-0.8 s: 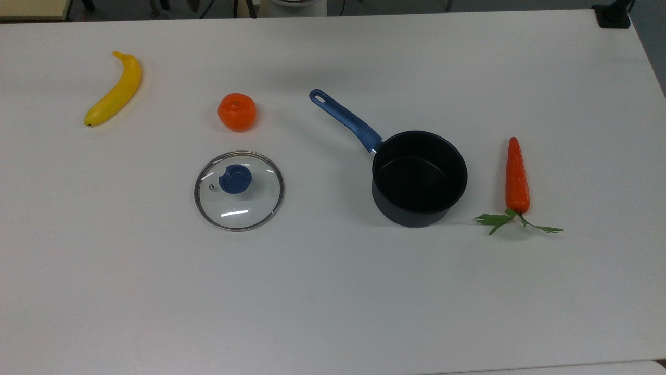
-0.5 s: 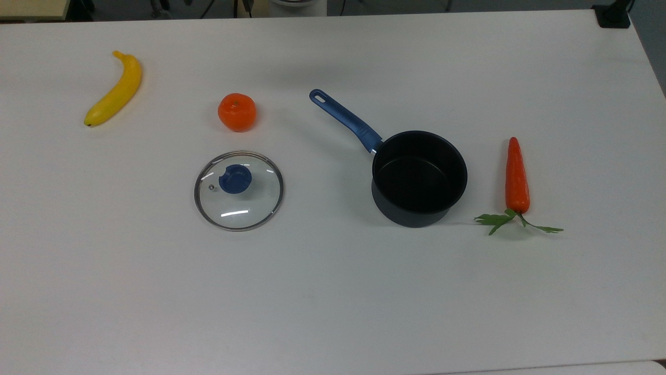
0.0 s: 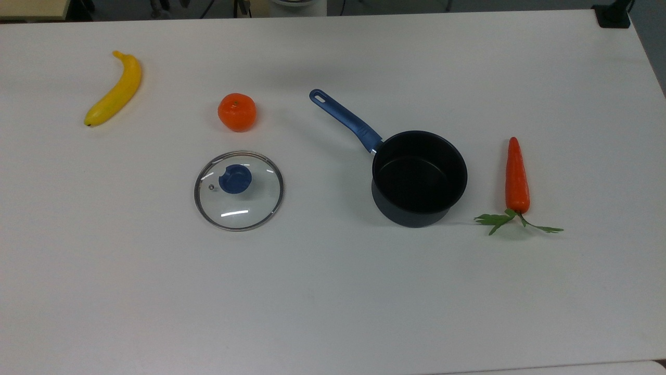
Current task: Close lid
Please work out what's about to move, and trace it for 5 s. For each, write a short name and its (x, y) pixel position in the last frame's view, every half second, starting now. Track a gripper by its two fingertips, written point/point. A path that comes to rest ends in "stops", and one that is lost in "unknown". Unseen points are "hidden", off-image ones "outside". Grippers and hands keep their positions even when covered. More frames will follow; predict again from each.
glass lid with blue knob: (238, 190) (238, 190) (238, 190) (238, 190) (238, 190) (238, 190) (238, 190) (238, 190) (236, 187) (228, 168) (234, 135)
black two-finger robot gripper: outside (203, 49)/(261, 56) (186, 95)/(238, 112) (186, 137)/(230, 160) (198, 158)/(240, 181) (207, 170)/(247, 193) (212, 173)/(249, 195) (215, 175)/(248, 195) (218, 173)/(243, 190) (210, 150)/(237, 168) (217, 116)/(244, 134)

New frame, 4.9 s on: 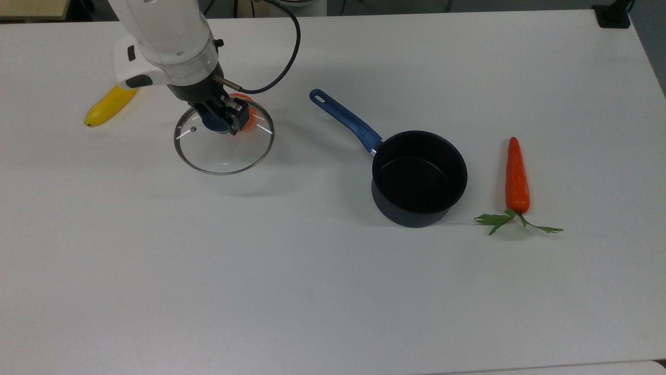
glass lid with blue knob: (224, 135) (291, 133) (348, 136) (385, 150) (405, 162) (418, 168) (425, 172) (426, 172) (423, 169) (423, 164) (423, 164)
black two-finger robot gripper: (206, 117)/(233, 134) (275, 115)/(303, 131) (333, 118)/(362, 134) (371, 132)/(399, 146) (391, 145)/(420, 159) (404, 150)/(433, 165) (411, 155)/(441, 169) (414, 156)/(445, 171) (409, 154)/(451, 170) (404, 149)/(456, 167) (398, 124)/(454, 139)

